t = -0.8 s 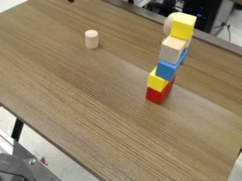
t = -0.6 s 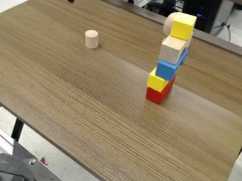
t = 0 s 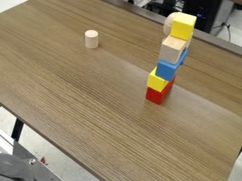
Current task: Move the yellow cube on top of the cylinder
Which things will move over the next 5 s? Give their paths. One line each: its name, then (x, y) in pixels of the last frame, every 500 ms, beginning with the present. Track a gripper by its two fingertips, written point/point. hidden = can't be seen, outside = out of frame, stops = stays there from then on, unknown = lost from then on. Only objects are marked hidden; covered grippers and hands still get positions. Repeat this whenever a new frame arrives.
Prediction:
yellow cube: (183, 26) (183, 26) (183, 26) (183, 26) (183, 26) (183, 26) (183, 26) (183, 26) (178, 23) (166, 9) (139, 12)
black robot gripper: outside outside outside outside outside (169, 4)/(209, 16) (169, 16)/(202, 28) (168, 21)/(195, 31) (167, 19)/(191, 28) (154, 5)/(180, 11) (127, 10)/(151, 13)

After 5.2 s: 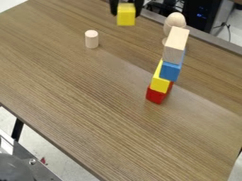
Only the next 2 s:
yellow cube: (126, 14) (106, 20) (98, 22) (94, 26) (94, 27)
black robot gripper: (114, 14)/(137, 15) (95, 20)/(116, 19) (87, 23)/(107, 22) (84, 27)/(104, 26) (81, 28)/(104, 27)

